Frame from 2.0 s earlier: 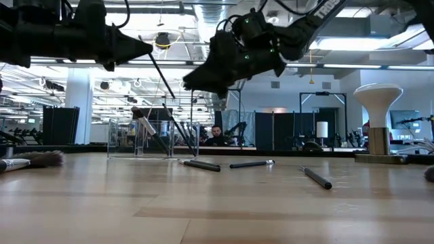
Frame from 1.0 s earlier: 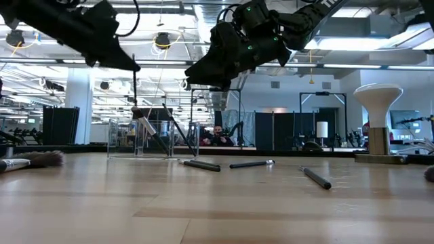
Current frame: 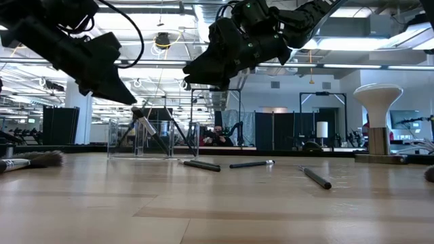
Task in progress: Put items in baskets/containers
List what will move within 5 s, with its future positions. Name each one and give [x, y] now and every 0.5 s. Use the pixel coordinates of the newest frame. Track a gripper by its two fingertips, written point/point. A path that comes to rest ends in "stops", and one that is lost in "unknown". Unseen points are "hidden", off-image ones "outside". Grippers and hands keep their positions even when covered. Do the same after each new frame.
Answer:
black eyeshadow brush with silver ferrule: [252, 164] [252, 164] [252, 164] [252, 164] [252, 164] [246, 163] [237, 162] [202, 115] [186, 102] [178, 100] [179, 98]
fine-tipped black makeup brush: [199, 165] [199, 165] [199, 165] [199, 165] [199, 165] [199, 165] [199, 165] [168, 167] [153, 168] [145, 168] [139, 169]
medium black brush with long silver ferrule: [202, 163] [202, 163] [202, 163] [202, 163] [202, 163] [202, 163] [202, 163] [187, 164] [183, 164] stops
robot's left gripper: [131, 103]/[134, 101] [129, 87]/[128, 82] [121, 80]/[119, 74] [122, 79]/[120, 73] [123, 78]/[121, 71] [125, 74]/[123, 68] [141, 68]/[139, 61] [168, 78]/[167, 71] [171, 80]/[171, 74] [171, 91]/[171, 82] [172, 105]/[173, 98]
robot's right gripper: [183, 72]/[184, 80] [184, 74]/[185, 82] [209, 90]/[208, 99] [253, 54]/[245, 59] [261, 153]/[253, 153] [258, 177]/[253, 176] [247, 165]/[247, 165] [210, 116]/[210, 116] [192, 93]/[192, 93] [190, 101]/[190, 101] [188, 99]/[188, 99]

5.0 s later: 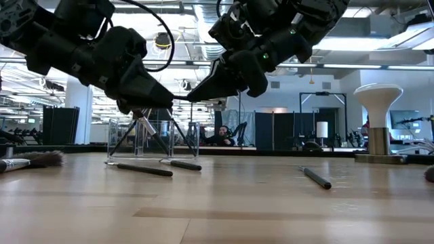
black eyeshadow brush with silver ferrule: [179, 98] [179, 99] [180, 99] [172, 77] [168, 35] [170, 17] [170, 18] [170, 18] [167, 29] [182, 64] [196, 99]
robot's left gripper: [172, 105]/[173, 98] [173, 100]/[173, 95] [173, 98]/[173, 97] [173, 91]/[173, 90] [164, 26]/[164, 25] [163, 19]/[163, 18] [163, 20]/[162, 18] [163, 20]/[162, 19] [162, 39]/[161, 34] [160, 54]/[160, 50] [160, 55]/[160, 50]
robot's right gripper: [188, 99]/[188, 99] [189, 100]/[189, 100] [189, 100]/[189, 99] [193, 76]/[192, 74] [225, 22]/[224, 24] [192, 26]/[192, 29] [184, 8]/[183, 13] [184, 9]/[184, 10] [178, 20]/[177, 20] [195, 51]/[195, 51] [194, 91]/[194, 91]

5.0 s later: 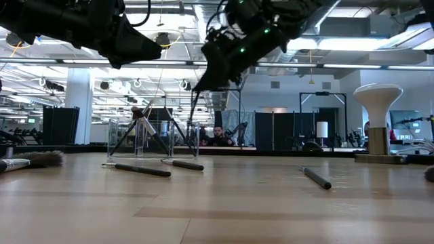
black eyeshadow brush with silver ferrule: [196, 99] [196, 118] [196, 121] [190, 127] [183, 129] stops
fine-tipped black makeup brush: [136, 169] [136, 169] [136, 169] [136, 169] [136, 169] [141, 168] [144, 164] [148, 159] [151, 157] [154, 150] [204, 62]
robot's left gripper: [160, 55]/[160, 50] [160, 55]/[160, 50] [160, 53]/[159, 47] [151, 113]/[142, 109] [133, 164]/[120, 162] [123, 179]/[121, 179] [131, 166]/[130, 166] [138, 158]/[137, 158] [142, 155]/[142, 155] [152, 140]/[151, 140] [155, 45]/[153, 41]
robot's right gripper: [194, 91]/[194, 91] [191, 111]/[192, 111] [190, 101]/[192, 102] [192, 70]/[194, 71] [192, 69]/[194, 70] [196, 73]/[197, 74] [181, 100]/[182, 103] [151, 153]/[153, 155] [158, 160]/[159, 161] [165, 155]/[165, 155] [204, 67]/[204, 67]

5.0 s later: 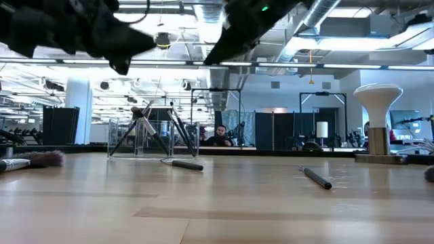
fine-tipped black makeup brush: [204, 62] [191, 43] [181, 51] [171, 58] [161, 65] [138, 79] [135, 96] [132, 113] [129, 130] stops
large fluffy powder brush: [17, 163] [17, 163] [17, 163] [17, 163] [17, 163] [17, 163] [17, 163] [17, 163] [17, 163] [17, 163] [31, 163]
robot's left gripper: [155, 45]/[153, 41] [161, 47]/[160, 43] [163, 33]/[162, 26] [163, 23]/[163, 22] [160, 44]/[160, 43] [141, 62]/[141, 62] [135, 85]/[135, 84] [134, 108]/[137, 108] [142, 88]/[142, 82] [21, 110]/[22, 89] [16, 171]/[25, 160]
robot's right gripper: [204, 67]/[204, 67] [189, 44]/[188, 45] [164, 48]/[164, 48] [164, 46]/[164, 49] [182, 50]/[182, 56] [192, 51]/[192, 57] stops

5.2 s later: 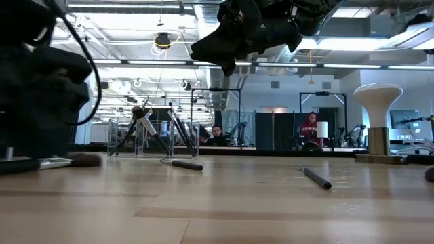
large fluffy powder brush: [41, 163] [52, 163] [53, 163] [53, 162] [53, 161] [108, 158] [142, 159] [146, 160] [146, 148] [153, 112] [160, 72]
robot's left gripper: [53, 168]/[63, 158] [88, 163]/[94, 157] [85, 157]/[87, 148] [81, 164]/[79, 164] [81, 168]/[80, 168] [117, 108]/[117, 108] [132, 130]/[133, 129] [143, 173]/[146, 174] [145, 163]/[145, 163] [157, 115]/[158, 115] [157, 69]/[158, 69]
robot's right gripper: [192, 49]/[191, 55] [191, 47]/[190, 53] [191, 47]/[190, 53] [191, 46]/[189, 52] [191, 46]/[189, 52] [191, 48]/[190, 54] [192, 48]/[191, 55] [193, 49]/[191, 55] [191, 58]/[189, 64] [179, 93]/[175, 101] [162, 75]/[163, 82]

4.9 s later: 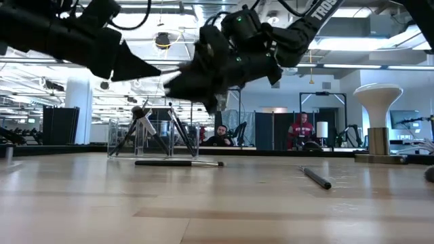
medium black brush with long silver ferrule: [179, 163] [179, 163] [179, 163] [179, 163] [179, 163] [179, 163] [179, 163] [181, 164] [185, 164] [171, 159] [169, 154]
large fluffy powder brush: [161, 73] [158, 70] [159, 72] [186, 71] [201, 97] [202, 114] [199, 121] [196, 127] stops
robot's left gripper: [158, 72]/[159, 73] [155, 68]/[156, 69] [155, 68]/[157, 69] [146, 67]/[151, 71] [147, 66]/[152, 70] [163, 62]/[163, 61] [174, 121]/[172, 119] [180, 163]/[177, 165] [176, 179]/[175, 180] [168, 161]/[168, 161] [169, 154]/[168, 154]
robot's right gripper: [165, 88]/[166, 95] [161, 60]/[162, 67] [161, 63]/[161, 65] [179, 62]/[179, 64] [206, 87]/[207, 88] [202, 94]/[203, 95] [195, 72]/[197, 74] [196, 67]/[197, 70] [221, 70]/[220, 73] [231, 131]/[229, 130] [200, 147]/[199, 145]

